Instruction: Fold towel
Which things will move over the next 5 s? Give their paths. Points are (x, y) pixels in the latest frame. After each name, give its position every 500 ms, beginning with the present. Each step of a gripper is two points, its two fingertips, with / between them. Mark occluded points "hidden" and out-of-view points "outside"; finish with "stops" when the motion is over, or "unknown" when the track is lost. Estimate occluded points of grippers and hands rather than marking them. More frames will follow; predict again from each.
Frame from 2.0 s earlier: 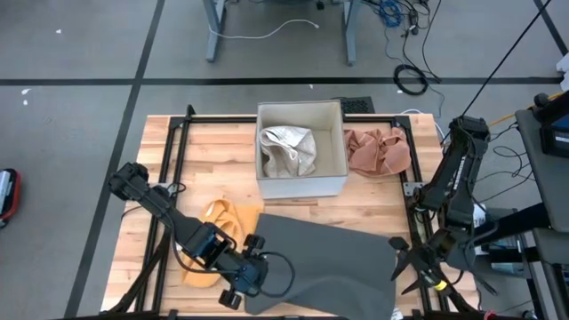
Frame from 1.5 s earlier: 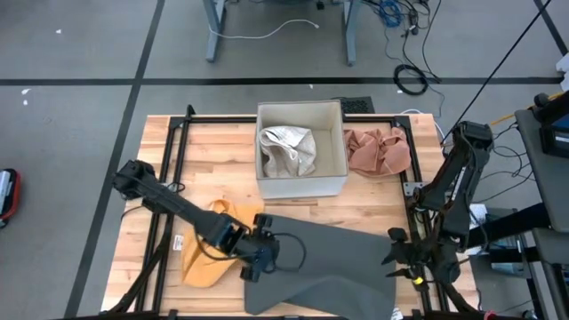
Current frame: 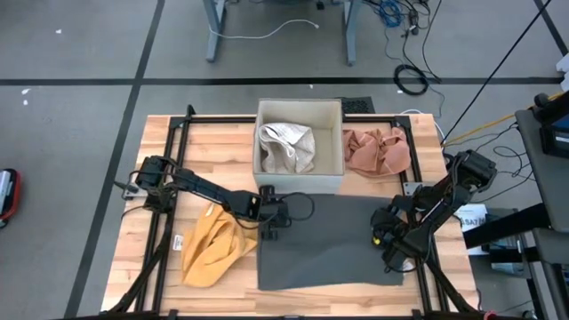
dark gray towel: (328, 241) (327, 241) (327, 241) (328, 242) (330, 246) (330, 249) stops
robot's left gripper: (277, 210)/(277, 218) (289, 213)/(289, 222) (303, 227)/(304, 237) (303, 248)/(301, 258) (300, 248)/(299, 257) (305, 257)/(304, 266) (293, 255)/(292, 264) (292, 259)/(291, 268) (268, 276)/(266, 285) (258, 278)/(256, 288) (257, 281)/(254, 290)
robot's right gripper: (378, 217)/(382, 209) (356, 233)/(359, 224) (346, 247)/(348, 237) (350, 255)/(351, 246) (350, 268)/(350, 258) (339, 261)/(339, 250) (333, 259)/(334, 250) (335, 259)/(335, 249) (328, 265)/(327, 254) stops

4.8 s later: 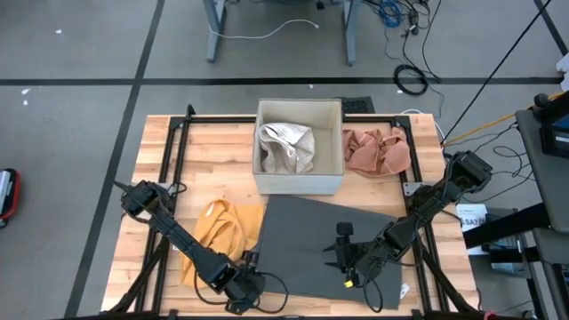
robot's left gripper: (257, 280)/(254, 290) (257, 284)/(254, 294) (258, 279)/(255, 287) (262, 273)/(262, 273) (269, 265)/(269, 266) (268, 265)/(268, 266) (267, 260)/(266, 261) (267, 254)/(267, 254) (268, 254)/(268, 255) (265, 265)/(264, 265) (274, 248)/(274, 249)
robot's right gripper: (325, 262)/(323, 251) (324, 263)/(323, 252) (324, 263)/(323, 252) (324, 263)/(323, 252) (319, 269)/(319, 258) (316, 272)/(314, 261) (352, 296)/(348, 285) (383, 311)/(379, 300) (383, 304)/(381, 297) (383, 316)/(383, 316) (392, 287)/(392, 287)

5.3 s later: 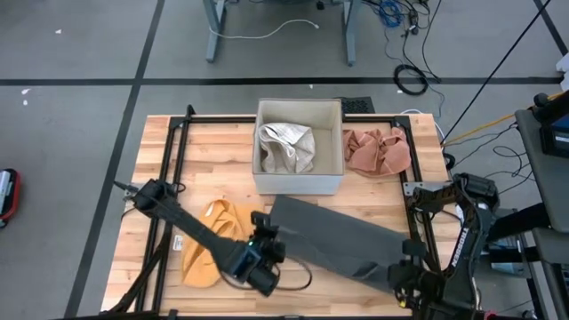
robot's left gripper: (279, 225)/(279, 225) (280, 202)/(280, 203) (283, 192)/(284, 193) (282, 181)/(285, 187) (296, 204)/(297, 211) (320, 237)/(319, 245) (319, 242)/(318, 249) (316, 244)/(315, 251) (307, 253)/(306, 260) (310, 259)/(308, 266) (319, 253)/(317, 260)
robot's right gripper: (394, 263)/(394, 263) (387, 244)/(387, 243) (390, 233)/(390, 233) (399, 231)/(406, 223) (376, 249)/(380, 240) (352, 269)/(354, 259) (348, 262)/(351, 253) (352, 268)/(354, 259) (356, 262)/(358, 253) (357, 264)/(359, 255) (357, 259)/(360, 250)

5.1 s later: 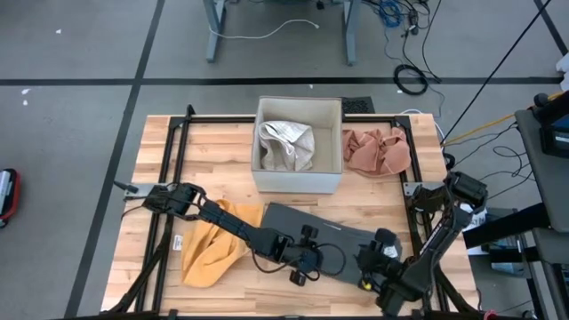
robot's left gripper: (322, 253)/(320, 260) (328, 257)/(326, 265) (328, 258)/(326, 265) (328, 257)/(326, 265) (326, 254)/(324, 261) (327, 255)/(325, 262) (324, 237)/(323, 244) (313, 234)/(312, 240) (311, 239)/(310, 246) (307, 237)/(306, 244) (328, 254)/(326, 261)
robot's right gripper: (355, 252)/(359, 243) (350, 237)/(355, 229) (350, 237)/(352, 234) (355, 225)/(355, 225) (357, 225)/(359, 221) (349, 245)/(352, 236) (346, 262)/(348, 253) (349, 268)/(352, 260) (355, 277)/(357, 268) (361, 280)/(361, 270) (386, 298)/(384, 282)

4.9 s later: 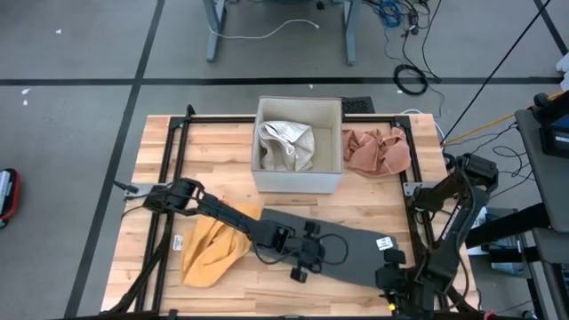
dark gray towel: (325, 249) (325, 250) (324, 248) (323, 246) (313, 247) (307, 249) (305, 251) stops
robot's left gripper: (324, 252)/(322, 259) (334, 254)/(332, 262) (333, 247)/(331, 254) (332, 246)/(330, 253) (333, 250)/(332, 257) (330, 249)/(328, 256) (302, 231)/(301, 239) (292, 233)/(292, 240) (294, 231)/(293, 239) (297, 234)/(297, 242) (308, 263)/(306, 270)
robot's right gripper: (382, 296)/(381, 282) (388, 298)/(389, 281) (391, 286)/(391, 285) (385, 265)/(385, 265) (347, 252)/(347, 252) (334, 254)/(334, 254) (327, 263)/(327, 263) (315, 270)/(315, 270) (311, 273)/(307, 261) (319, 267)/(317, 254) (320, 265)/(320, 254)

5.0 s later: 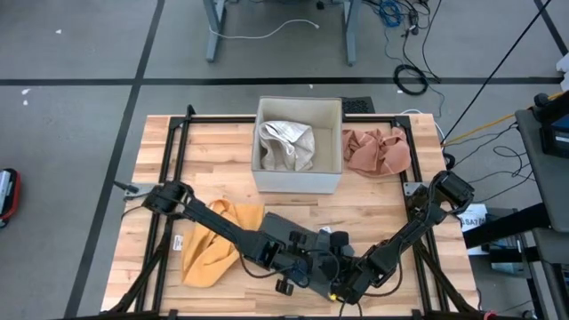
dark gray towel: (303, 255) (303, 255) (303, 255) (303, 255) (303, 254) (319, 248) (330, 249) stops
robot's left gripper: (308, 263)/(306, 270) (307, 272)/(305, 279) (307, 268)/(305, 275) (307, 270)/(304, 278) (310, 265)/(307, 272) (317, 258)/(315, 266) (294, 261)/(291, 268) (287, 251)/(282, 266) (286, 252)/(281, 266) (286, 255)/(285, 258) (288, 250)/(288, 250)
robot's right gripper: (320, 265)/(320, 254) (312, 253)/(312, 244) (309, 254)/(310, 245) (314, 260)/(313, 251) (327, 285)/(325, 276) (351, 275)/(348, 266) (368, 269)/(365, 261) (367, 270)/(365, 261) (367, 270)/(365, 262) (365, 269)/(363, 260) (347, 259)/(348, 250)

